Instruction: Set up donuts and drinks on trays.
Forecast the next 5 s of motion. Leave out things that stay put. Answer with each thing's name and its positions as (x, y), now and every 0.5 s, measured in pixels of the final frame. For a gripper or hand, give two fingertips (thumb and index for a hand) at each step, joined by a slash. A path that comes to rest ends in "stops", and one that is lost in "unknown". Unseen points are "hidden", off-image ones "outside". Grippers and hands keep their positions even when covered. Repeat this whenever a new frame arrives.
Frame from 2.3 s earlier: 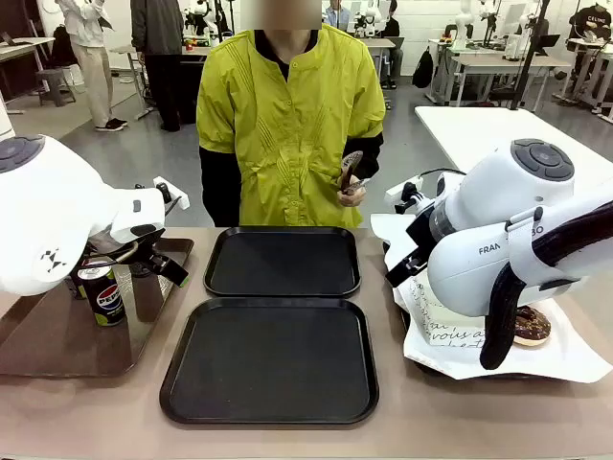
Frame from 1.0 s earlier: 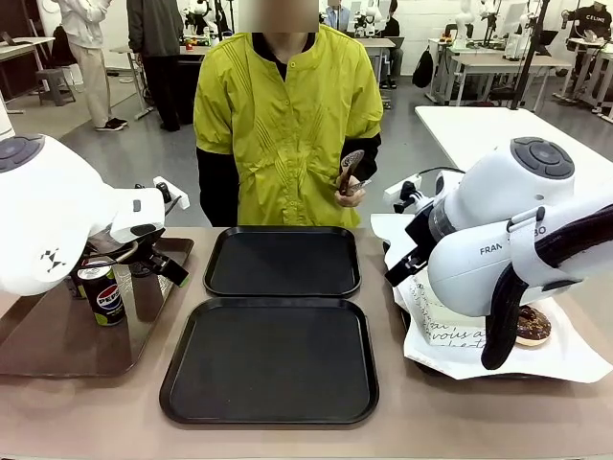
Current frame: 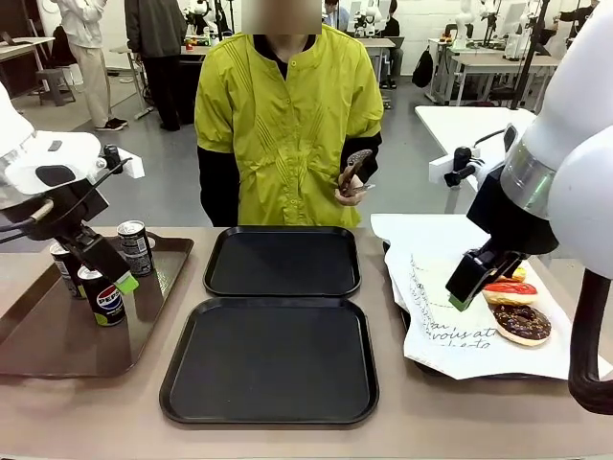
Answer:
metal tongs: (353, 175) (351, 179) (349, 180) (351, 179) (362, 175) (441, 181) (504, 196) (524, 208) (517, 207) (490, 190) (469, 173)
purple sprinkled donut: hidden hidden (488, 258) (488, 258) (488, 258) (488, 258) (488, 258) (487, 257) (488, 249) (482, 205) (466, 170)
white paper box with script: (440, 269) (440, 269) (440, 269) (440, 269) (440, 269) (440, 269) (440, 269) (440, 269) (440, 269) (440, 269) (424, 255)
hand on the left: outside outside outside outside outside outside outside outside (237, 225)/(229, 233) (270, 214)/(266, 223) (303, 204)/(303, 215)
hand on the right: (341, 180)/(352, 190) (341, 183)/(351, 192) (340, 184)/(351, 193) (344, 183)/(354, 192) (358, 180)/(365, 190) (442, 173)/(455, 186) (505, 184)/(522, 198) (524, 197)/(540, 213) (517, 193)/(533, 205) (482, 179)/(501, 182) (457, 168)/(475, 170)
robot's left gripper: (132, 290)/(102, 267) (145, 268)/(120, 263) (61, 190)/(74, 234) (29, 218)/(34, 269) (13, 240)/(16, 290) outside outside/(1, 289) outside/(1, 289) outside/(1, 289) (25, 225)/(16, 268) (99, 227)/(54, 245)
robot's right gripper: (500, 275)/(456, 303) (483, 262)/(444, 270) (566, 228)/(575, 180) outside outside outside outside stops

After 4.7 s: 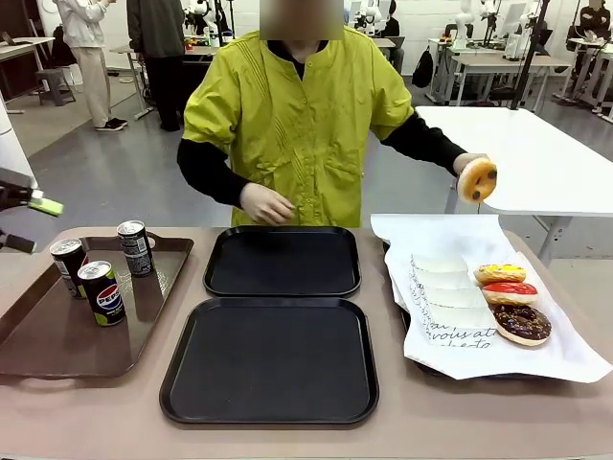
metal tongs: (477, 180) (463, 168) (449, 156) (420, 151) (346, 168) (334, 171) (344, 164) (386, 152) (398, 148) (386, 150) (374, 152)
purple sprinkled donut: (477, 180) (459, 163) (441, 145) (402, 138) (298, 168) (281, 188) (287, 205) (318, 245) (330, 262) stops
white paper box with script: (440, 269) (413, 246) (386, 223) (349, 204) (284, 204) (280, 207) (286, 220) (315, 261) (327, 276) stops
hand on the left: (293, 207)/(291, 216) (310, 203)/(311, 214) (327, 198)/(331, 212) (327, 193)/(331, 209) (268, 184)/(266, 199) (262, 184)/(261, 197) (267, 198)/(267, 210) (297, 240)/(299, 252) (304, 253)/(301, 264) outside outside
hand on the right: (462, 172)/(482, 172) (454, 165)/(470, 168) (446, 158)/(459, 164) (425, 155)/(433, 164) (361, 165)/(364, 176) (346, 163)/(344, 177) (354, 160)/(357, 174) (379, 155)/(387, 167) (385, 154)/(396, 166) (373, 155)/(384, 168) (361, 156)/(371, 170)
robot's left gripper: (62, 215)/(37, 249) (102, 240)/(51, 251) (99, 249)/(45, 258) (96, 249)/(41, 253) (102, 262)/(48, 262) (116, 269)/(65, 272) (121, 268)/(72, 270) (127, 278)/(80, 281) (128, 287)/(81, 288) (118, 296)/(96, 297) (109, 295)/(103, 295)

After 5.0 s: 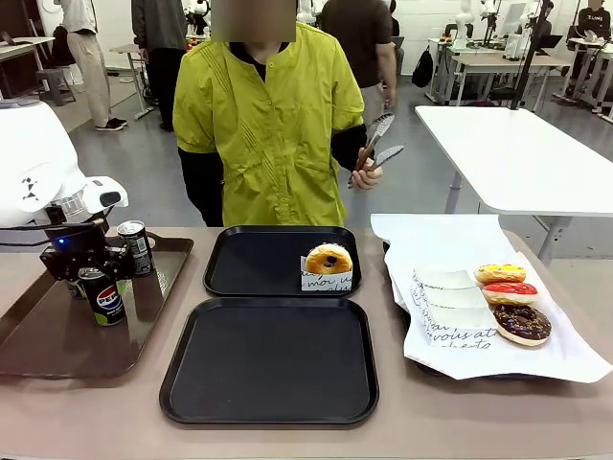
black Pepsi can: (102, 296) (102, 289) (88, 246) (80, 222) (81, 228) (169, 227) (198, 233) (73, 235) (54, 238) (57, 239) (101, 247)
metal tongs: (374, 152) (372, 160) (407, 182) (483, 204) (535, 230) (525, 229) (500, 198) (484, 161) (477, 152) (430, 136) (382, 143)
yellow glazed donut: (500, 275) (500, 275) (500, 275) (500, 275) (499, 276) (498, 265) (483, 214) (472, 167) (465, 156) (405, 132) (343, 154)
white paper box with script: (444, 287) (444, 287) (444, 287) (444, 287) (444, 287) (444, 287) (444, 287) (444, 287) (437, 277) (361, 204) (318, 194)
hand on the left: outside outside outside outside outside (269, 200)/(265, 210) (353, 206)/(353, 219) (419, 257)/(413, 271) (426, 255)/(420, 275) (344, 191)/(341, 205) (298, 179)/(297, 192)
hand on the right: (361, 156)/(371, 170) (361, 165)/(372, 177) (404, 181)/(419, 195) (484, 190)/(503, 207) (534, 213)/(555, 236) (526, 210)/(547, 225) (494, 184)/(515, 194) (475, 153)/(497, 163) (470, 146)/(490, 159) (434, 133)/(445, 148) (395, 138)/(400, 152)
robot's left gripper: (109, 295)/(103, 295) (120, 293)/(90, 293) (112, 243)/(78, 244) (104, 224)/(68, 224) (106, 228)/(70, 229) (184, 227)/(155, 222) (235, 239)/(209, 233) (74, 234)/(47, 229) (81, 239)/(54, 235) stops

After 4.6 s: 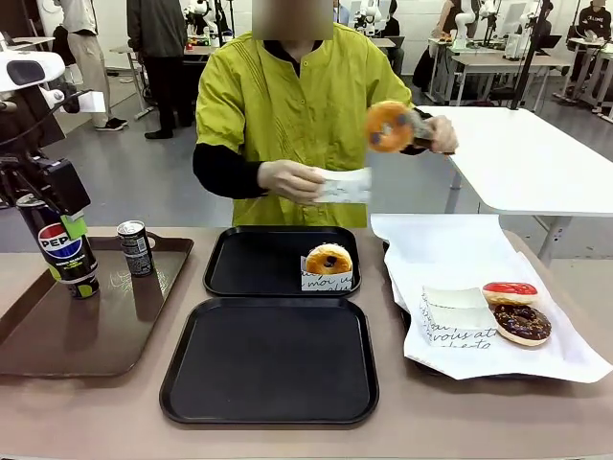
black Pepsi can: (57, 239) (112, 249) (162, 258) (153, 263) (15, 257) (39, 258) (72, 259) (229, 249) (229, 242) (237, 250) (242, 260)
metal tongs: (419, 132) (373, 146) (349, 150) (399, 122) (412, 122) (402, 126) (394, 131) (388, 133) (417, 159) (497, 206) (550, 223)
yellow glazed donut: (390, 126) (331, 161) (290, 206) (318, 293) (336, 370) (332, 375) stops
white paper box with script: (342, 186) (312, 196) (294, 223) (321, 313) (334, 379) stops
hand on the left: (324, 175)/(321, 188) (291, 180)/(292, 193) (270, 201)/(273, 214) (295, 284)/(294, 304) (314, 351)/(306, 380) (283, 307)/(272, 331) (236, 225)/(228, 233) outside outside outside outside
hand on the right: (425, 130)/(434, 145) (387, 139)/(392, 154) (366, 142)/(369, 156) (403, 124)/(414, 134) (406, 122)/(422, 131) (393, 131)/(408, 141) (377, 147)/(389, 157) (369, 147)/(381, 158) (409, 162)/(421, 172) (498, 189)/(517, 204) (551, 207)/(569, 228)
robot's left gripper: (81, 239)/(54, 234) (85, 240)/(58, 234) (193, 264)/(166, 255) (171, 269)/(145, 258) (40, 254)/(16, 240) (38, 256)/(15, 241) (112, 268)/(92, 251) (245, 258)/(222, 246) (246, 248)/(223, 236) (252, 256)/(230, 245) (257, 261)/(235, 253)

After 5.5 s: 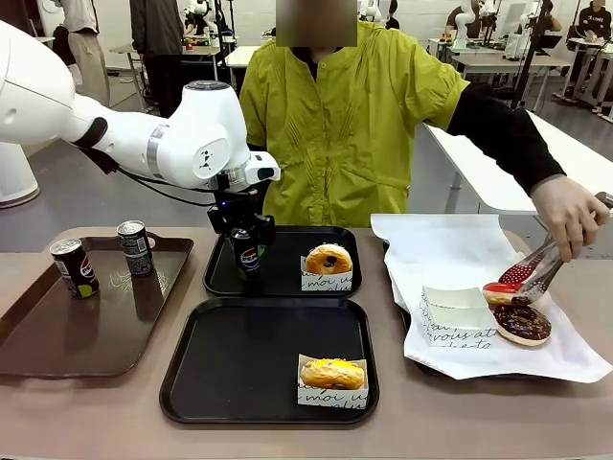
metal tongs: (551, 252) (542, 233) (505, 216) (446, 189) (428, 184) (432, 180) (436, 176) (423, 165) (378, 157) (335, 162) (339, 153)
red glazed donut: (510, 293) (506, 285) (488, 248) (458, 181) (449, 162) (456, 158) (460, 154) (434, 141) (357, 140) (288, 166) (280, 172)
white paper box with script: (454, 306) (454, 306) (454, 306) (454, 306) (454, 306) (454, 306) (447, 292) (391, 233) (305, 184) (279, 194) (279, 189)
hand on the left: outside outside outside (253, 217)/(248, 224) (314, 196)/(314, 203) (392, 237)/(388, 248) (427, 270)/(420, 283) (374, 215)/(373, 233) (288, 170)/(289, 185) (264, 175)/(263, 188) (262, 170)/(263, 181)
hand on the right: (553, 237)/(567, 260) (544, 218)/(561, 238) (506, 195)/(521, 207) (434, 182)/(445, 191) (413, 185)/(426, 192) (418, 180)/(431, 188) (422, 177)/(435, 185) (412, 170)/(423, 179) (381, 161)/(387, 173) (350, 156)/(351, 169) (347, 151)/(350, 163)
robot's left gripper: (260, 256)/(238, 250) (266, 250)/(236, 241) (264, 227)/(229, 211) (253, 226)/(216, 208) (235, 215)/(197, 198) (125, 167)/(76, 155) (108, 177)/(59, 169) (108, 173)/(59, 165) (120, 200)/(72, 196) (131, 206)/(84, 206) (145, 224)/(101, 225)

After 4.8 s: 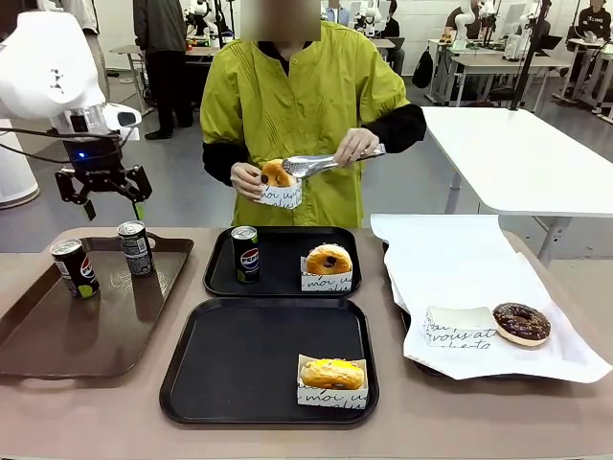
black Pepsi can: (136, 249) (136, 249) (136, 249) (136, 249) (136, 249) (136, 249) (136, 249) (136, 249) (123, 237) (80, 215) (55, 202)
metal tongs: (329, 161) (353, 142) (386, 133) (416, 137) (423, 137) (419, 149) (405, 177) (409, 187) (454, 218) (489, 256) (514, 276)
red glazed donut: (280, 177) (280, 164) (298, 187) (325, 253) (328, 304) (329, 325) stops
white paper box with script: (278, 194) (280, 181) (298, 206) (324, 274) (329, 321) (331, 339) stops
hand on the left: (262, 173)/(262, 183) (261, 166)/(264, 177) (275, 188)/(279, 203) (299, 248)/(302, 269) (306, 294)/(305, 322) (293, 280)/(290, 306) (259, 200)/(255, 206) (256, 204)/(255, 212) (258, 204)/(257, 211) (264, 201)/(262, 208) (269, 196)/(267, 203)
hand on the right: (339, 152)/(342, 165) (358, 149)/(362, 159) (382, 146)/(389, 156) (402, 146)/(415, 156) (407, 146)/(420, 156) (404, 154)/(416, 166) (395, 172)/(405, 189) (398, 175)/(408, 195) (442, 198)/(457, 207) (474, 241)/(492, 242) (496, 264)/(516, 259)
robot's left gripper: (139, 218)/(93, 219) (149, 226)/(106, 226) (150, 228)/(108, 228) (157, 233)/(116, 233) (157, 240)/(117, 239) (155, 244)/(115, 243) (142, 249)/(133, 249) (139, 249)/(138, 249) (136, 234)/(111, 232) (75, 198)/(43, 195) (77, 201)/(44, 198)

